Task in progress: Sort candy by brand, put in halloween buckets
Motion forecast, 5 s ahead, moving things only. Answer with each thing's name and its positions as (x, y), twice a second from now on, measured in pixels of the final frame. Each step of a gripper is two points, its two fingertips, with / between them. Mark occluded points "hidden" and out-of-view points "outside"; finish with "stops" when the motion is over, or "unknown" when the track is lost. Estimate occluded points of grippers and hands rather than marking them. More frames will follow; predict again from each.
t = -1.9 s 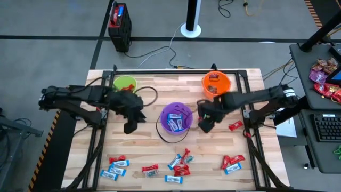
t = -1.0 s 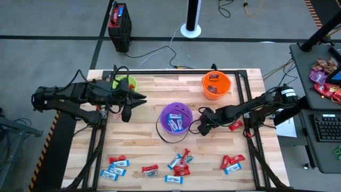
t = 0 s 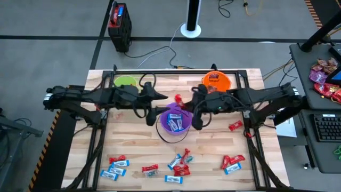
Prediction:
red candy bar: (180, 100) (176, 99) (173, 98) (144, 75) (125, 85) (126, 90) (126, 90) (126, 90) (126, 90) (126, 90) hidden
robot's left gripper: (168, 98)/(170, 108) (172, 98)/(172, 108) (173, 100)/(173, 101) (144, 73)/(144, 74) (120, 81)/(121, 82) (122, 76)/(126, 79) (135, 74)/(138, 78) (131, 73)/(134, 77) (137, 73)/(140, 77) (141, 76)/(144, 80) (154, 89)/(154, 94)
robot's right gripper: (182, 108)/(182, 107) (176, 107)/(176, 106) (176, 106)/(176, 104) (179, 98)/(183, 90) (178, 99)/(182, 91) (199, 113)/(205, 107) (223, 123)/(231, 120) (229, 129)/(236, 127) (230, 130)/(236, 128) (230, 128)/(230, 128) (198, 112)/(198, 112)

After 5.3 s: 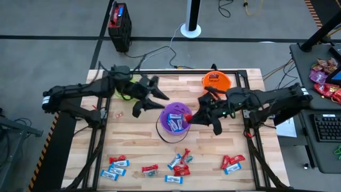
red candy bar: (188, 118) (175, 118) (172, 117) (151, 99) (126, 78) (126, 81) (125, 85) (124, 88) stops
robot's left gripper: (168, 100)/(165, 107) (173, 116)/(166, 122) (169, 119)/(168, 120) (158, 103)/(158, 104) (122, 82)/(122, 83) (120, 83)/(123, 86) (129, 79)/(132, 81) (126, 91)/(128, 94) (131, 98)/(133, 103) stops
robot's right gripper: (188, 120)/(188, 120) (173, 122)/(173, 122) (173, 115)/(173, 115) (185, 105)/(186, 102) (183, 106)/(185, 103) (197, 144)/(201, 141) (200, 165)/(200, 160) (192, 160)/(192, 155) (189, 157)/(189, 153) (188, 159)/(187, 154) (188, 158)/(188, 158)

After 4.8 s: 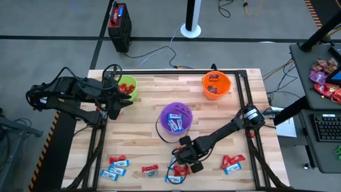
red candy bar: (150, 168) (150, 168) (150, 168) (150, 168) (150, 168) (150, 168) (150, 168) (146, 148) (137, 111) (123, 84) (124, 89)
robot's left gripper: (131, 98)/(133, 103) (131, 98)/(133, 103) (133, 101)/(133, 106) (138, 112)/(139, 117) (143, 143)/(145, 148) (146, 167)/(146, 172) (149, 166)/(149, 171) (149, 165)/(149, 166) (134, 107)/(134, 108) (117, 81)/(118, 81) (119, 81)/(122, 83)
robot's right gripper: (188, 159)/(187, 156) (189, 158)/(189, 158) (204, 128)/(204, 128) (218, 87)/(218, 87) (216, 80)/(221, 77) (205, 85)/(210, 80) (202, 90)/(207, 85) (202, 90)/(208, 86) (203, 91)/(208, 86) (202, 95)/(207, 90) (202, 95)/(207, 90)

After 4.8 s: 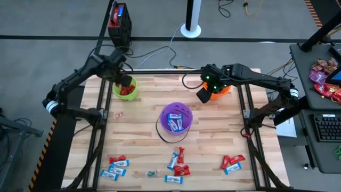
clear-wrapped pink candy: (119, 115) (119, 115) hidden hidden hidden hidden (155, 103) (175, 93) (196, 83) (208, 81) (211, 85)
robot's left gripper: (119, 81)/(120, 82) (118, 91)/(124, 92) (117, 117)/(121, 119) (118, 114)/(121, 118) (118, 115)/(121, 119) (124, 119)/(124, 119) (154, 105)/(154, 105) (185, 79)/(185, 79) (201, 77)/(201, 77) (207, 79)/(207, 79) (210, 81)/(210, 81)
robot's right gripper: (202, 95)/(207, 90) (202, 95)/(207, 90) (199, 94)/(204, 89) (199, 94)/(204, 89) (199, 94)/(204, 89) (199, 94)/(204, 89) (200, 95)/(205, 89) (209, 91)/(215, 87) (212, 87)/(218, 83) (210, 86)/(215, 82) (210, 85)/(215, 81)

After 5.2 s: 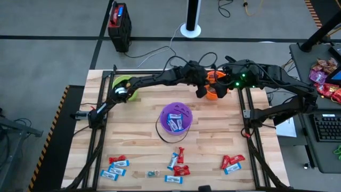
red candy bar: (225, 162) (225, 162) (225, 162) (225, 162) (224, 164) hidden (167, 85) (147, 83) (133, 82) (129, 87) (129, 89)
robot's left gripper: (209, 81)/(209, 82) (201, 77)/(202, 80) (162, 83)/(163, 86) (149, 87)/(150, 90) (151, 87)/(152, 90) (150, 88)/(151, 91) (132, 70)/(133, 71) (125, 66)/(126, 68) (119, 60)/(120, 61) (114, 58)/(114, 59) (118, 63)/(118, 64)
robot's right gripper: (210, 85)/(215, 81) (215, 102)/(219, 98) (222, 145)/(229, 142) (225, 160)/(232, 158) (223, 163)/(226, 161) (203, 124)/(204, 124) (165, 79)/(166, 79) (142, 79)/(143, 79) (131, 77)/(131, 76) (130, 83)/(132, 81) (131, 84)/(134, 78)

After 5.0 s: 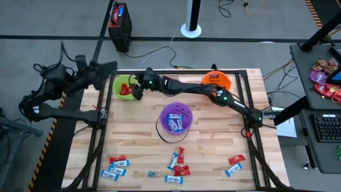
blue and white candy bar: (121, 163) (121, 163) (121, 163) hidden hidden hidden hidden (126, 166) (126, 166) (127, 162) (129, 155)
robot's left gripper: (118, 63)/(118, 64) (123, 134)/(124, 136) (112, 172)/(111, 175) (119, 165)/(119, 168) (121, 163)/(121, 165) (123, 166)/(123, 166) (123, 166)/(123, 169) (125, 161)/(124, 167) (124, 162)/(124, 166) (124, 163)/(124, 163) (133, 144)/(133, 144)
robot's right gripper: (131, 84)/(134, 78) (170, 85)/(172, 78) (175, 89)/(177, 83) (178, 101)/(180, 94) (178, 103)/(180, 96) (178, 102)/(180, 95) stops

